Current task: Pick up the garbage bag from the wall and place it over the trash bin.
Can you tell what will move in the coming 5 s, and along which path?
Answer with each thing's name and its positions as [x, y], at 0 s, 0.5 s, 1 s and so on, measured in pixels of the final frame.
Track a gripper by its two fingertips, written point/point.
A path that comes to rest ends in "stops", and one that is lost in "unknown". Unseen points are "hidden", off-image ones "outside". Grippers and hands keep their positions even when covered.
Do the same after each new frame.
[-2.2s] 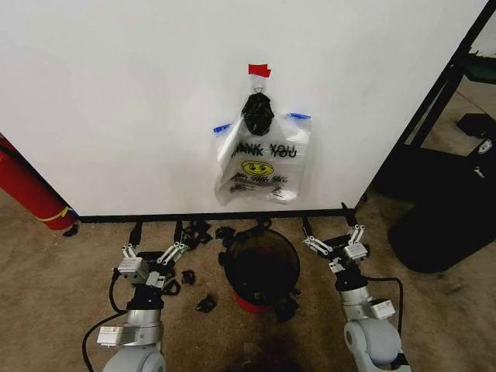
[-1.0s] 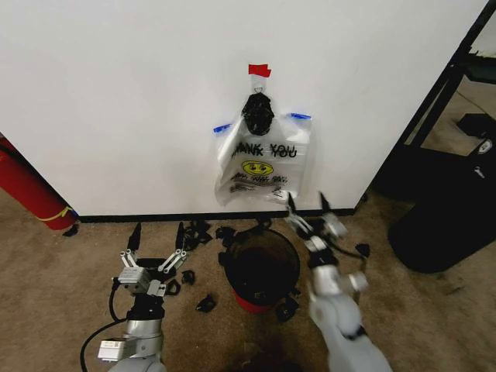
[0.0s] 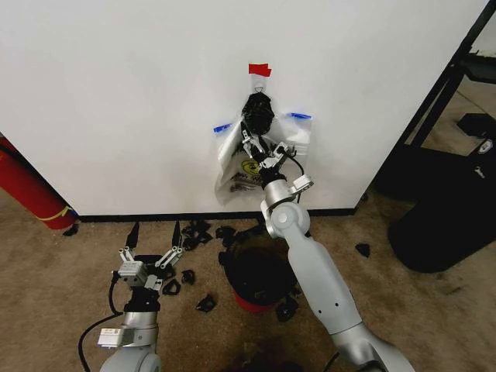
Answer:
clear plastic bag with blue handles: [263, 159] [263, 159] [263, 159] [263, 158] [265, 162] [268, 173] [270, 183] [272, 190] [269, 181] [263, 176] [261, 176]
robot's left gripper: [139, 224]/[176, 223] [140, 224]/[177, 223] [142, 224]/[179, 224] [143, 225]/[179, 225] [145, 226]/[181, 226] [145, 226]/[182, 225] [145, 225]/[181, 224] [142, 225]/[179, 224] [150, 217]/[187, 218] [210, 177]/[241, 198] [252, 169]/[267, 199]
robot's right gripper: [258, 136]/[243, 124] [258, 130]/[249, 123] [259, 126]/[258, 125] [261, 143]/[261, 143] [270, 189]/[270, 189] [277, 227]/[277, 227] [284, 240]/[284, 241] [290, 253]/[290, 253] [296, 234]/[296, 234] [272, 233]/[272, 233] [269, 232]/[269, 232]

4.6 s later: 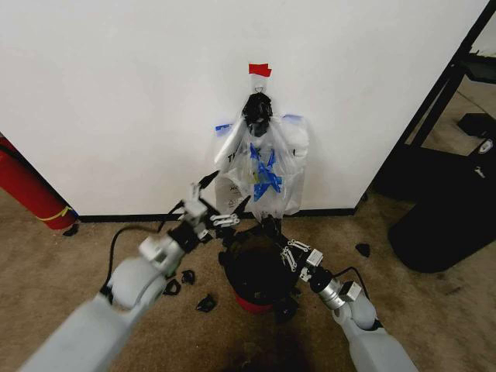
robot's left gripper: [224, 172]/[251, 196] [255, 171]/[269, 202] [249, 168]/[254, 197] [230, 161]/[240, 187] [233, 170]/[239, 183] [240, 186]/[240, 186] [246, 180]/[246, 180] [251, 177]/[251, 177] [255, 183]/[255, 183] [265, 181]/[265, 181] [262, 179]/[262, 179]
robot's right gripper: [270, 233]/[270, 233] [268, 232]/[267, 232] [261, 232]/[260, 232] [261, 234]/[261, 234] [261, 234]/[261, 234] [262, 233]/[262, 234] [277, 227]/[277, 227] [285, 251]/[281, 259] [324, 190]/[304, 207] [284, 163]/[274, 196] [275, 159]/[277, 191]

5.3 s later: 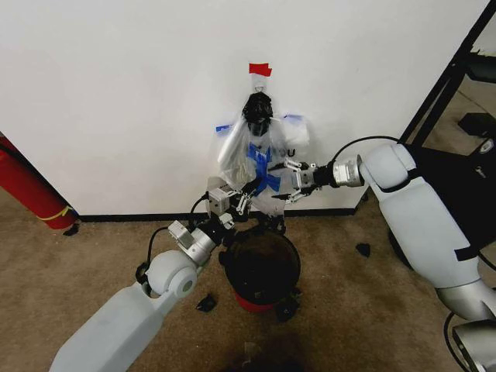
clear plastic bag with blue handles: [253, 177] [256, 177] [264, 168] [265, 191] [267, 218] [270, 235] [273, 248] [267, 253] [270, 269] [266, 280] [262, 278]
robot's left gripper: [258, 180]/[258, 180] [260, 183]/[261, 183] [243, 189]/[243, 189] [201, 196]/[201, 196] [190, 215]/[190, 215] [183, 190]/[183, 190] [204, 213]/[204, 213] [212, 222]/[212, 222] [222, 263]/[222, 263] [220, 281]/[220, 281] [208, 282]/[208, 283]
robot's right gripper: [272, 174]/[275, 196] [287, 188]/[286, 193] [302, 177]/[302, 177] [315, 238]/[315, 238] [327, 248]/[327, 249] [344, 225]/[343, 225] [336, 223]/[336, 223] [312, 245]/[312, 245] [312, 280]/[312, 280] [306, 309]/[306, 309] [303, 305]/[303, 305]

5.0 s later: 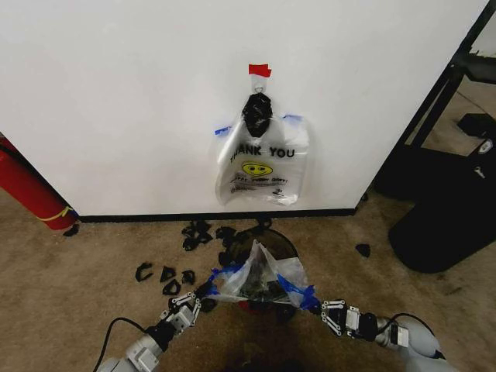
clear plastic bag with blue handles: [262, 278] [264, 272] [266, 277] [267, 282] [267, 283] [266, 284] [266, 284] [266, 284] [266, 283] [269, 275] [277, 266]
red trash bin with black rim: [261, 270] [265, 266] [263, 268] [261, 270] [261, 270] [261, 270] [261, 270] [261, 270] [261, 269] [261, 264] [261, 259]
robot's left gripper: [208, 282]/[208, 283] [210, 283]/[210, 283] [214, 290]/[214, 290] [215, 282]/[223, 296] [212, 267]/[225, 305] [189, 212]/[212, 235] [225, 215]/[245, 231] [242, 225]/[262, 241] [248, 227]/[262, 239] [247, 234]/[251, 237] [240, 234]/[240, 234]
robot's right gripper: [303, 305]/[303, 305] [308, 288]/[308, 288] [307, 289]/[307, 289] [320, 291]/[317, 305] [341, 262]/[333, 298] [363, 181]/[330, 197] [411, 165]/[364, 170] [409, 175]/[363, 180] [412, 180]/[365, 185] [405, 182]/[359, 188] [398, 182]/[353, 189]

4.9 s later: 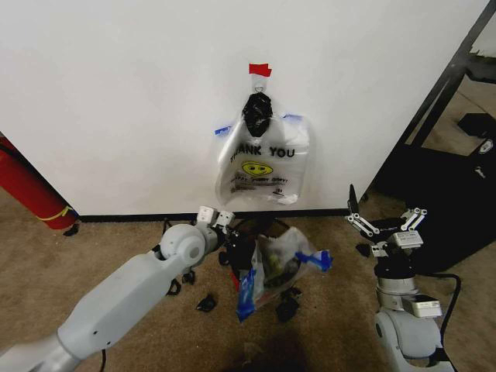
clear plastic bag with blue handles: [277, 266] [277, 264] [258, 269] [264, 273] [271, 278] [274, 281] [274, 281] [274, 280] [273, 279] [267, 279] [267, 280]
red trash bin with black rim: [262, 258] [257, 263] [236, 274] [244, 275] [251, 277] stops
robot's left gripper: [240, 232]/[240, 232] [223, 252]/[223, 252] [203, 269]/[203, 269] [216, 272]/[216, 272] [206, 260]/[220, 256] [249, 236]/[275, 258] [255, 244]/[275, 260] [260, 254]/[267, 258] [250, 251]/[250, 251] [236, 257]/[236, 257] [238, 257]/[238, 257]
robot's right gripper: [400, 182]/[354, 189] [391, 182]/[347, 189] [383, 182]/[339, 191] [383, 185]/[339, 194] [382, 187]/[338, 196] [377, 197]/[338, 207] [381, 200]/[340, 210] [380, 200]/[339, 210] [359, 214]/[324, 227] [325, 240]/[301, 262] [306, 265]/[286, 288]

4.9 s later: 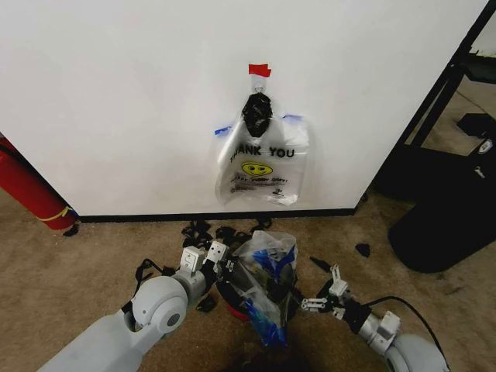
clear plastic bag with blue handles: [267, 280] [270, 280] [272, 281] [272, 281] [273, 281] [276, 282] [274, 271] [270, 260] [271, 252] [271, 253] [266, 256]
red trash bin with black rim: [254, 278] [255, 278] [255, 278] [255, 278] [257, 278] [265, 274] [271, 262] [276, 260] [279, 250] [281, 246] [275, 246]
robot's left gripper: [237, 257]/[237, 257] [245, 256]/[245, 256] [250, 256]/[250, 256] [249, 259]/[249, 259] [247, 260]/[247, 261] [251, 270]/[251, 270] [233, 254]/[234, 255] [211, 241]/[211, 241] [226, 231]/[235, 240] [222, 225]/[236, 253] [238, 232]/[254, 267]
robot's right gripper: [309, 261]/[289, 284] [299, 262]/[280, 287] [297, 273]/[273, 281] [295, 276]/[272, 274] [287, 273]/[280, 272] [290, 269]/[290, 269] [305, 246]/[304, 246] [312, 242]/[312, 242] [311, 235]/[311, 235] [313, 235]/[312, 235] [308, 239]/[307, 239]

